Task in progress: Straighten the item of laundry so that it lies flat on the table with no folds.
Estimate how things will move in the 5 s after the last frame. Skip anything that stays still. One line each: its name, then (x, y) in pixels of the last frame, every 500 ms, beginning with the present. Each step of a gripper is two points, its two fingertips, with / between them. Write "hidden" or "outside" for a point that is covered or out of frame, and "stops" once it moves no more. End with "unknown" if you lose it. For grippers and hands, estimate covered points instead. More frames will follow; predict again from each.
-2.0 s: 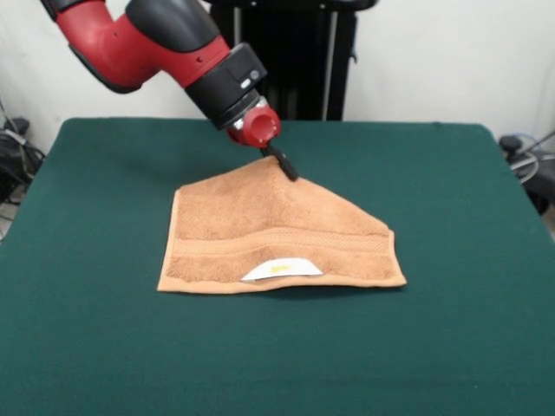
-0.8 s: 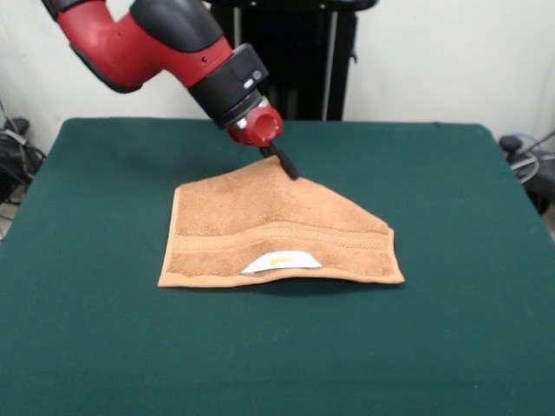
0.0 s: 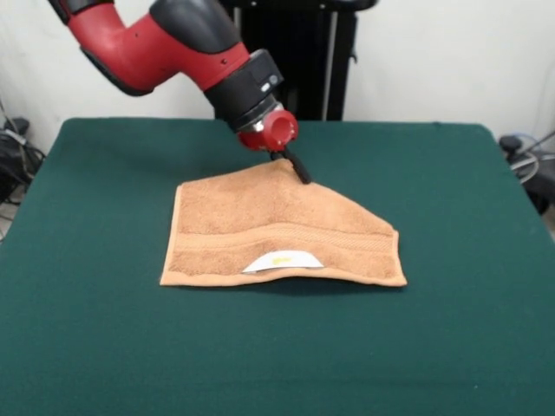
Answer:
gripper: (309, 182)/(295, 182) (308, 182)/(295, 182) (311, 182)/(296, 182) (317, 183)/(301, 185) (329, 183)/(312, 186) (366, 175)/(345, 184) (396, 171)/(373, 186) (388, 181)/(365, 196) (385, 179)/(362, 193) stops

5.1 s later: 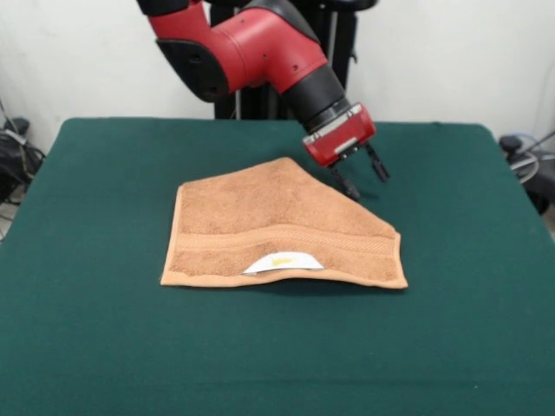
gripper: (385, 178)/(362, 193) (385, 178)/(362, 193) (383, 176)/(362, 192) (379, 173)/(362, 192) (380, 173)/(362, 193) (377, 173)/(361, 193) (374, 171)/(360, 193) stops

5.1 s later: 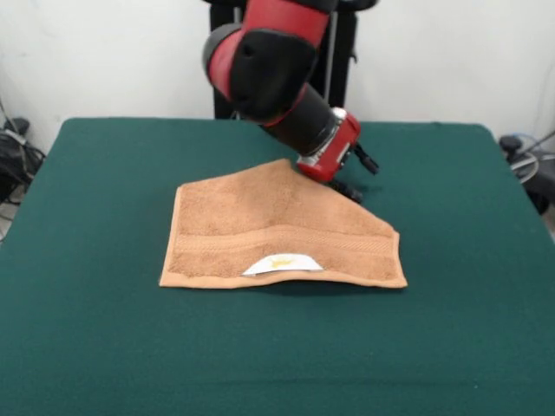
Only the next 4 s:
orange towel: (278, 231) (277, 232) (276, 234) (276, 235) (273, 235) (269, 236) (265, 238) (261, 238) (259, 238)
gripper: (371, 171)/(359, 193) (363, 183)/(345, 200) (367, 189)/(345, 203) (373, 188)/(348, 199) (366, 187)/(340, 197) (348, 196)/(321, 205) (344, 198)/(322, 207) (321, 203)/(297, 212) (311, 209)/(290, 218)

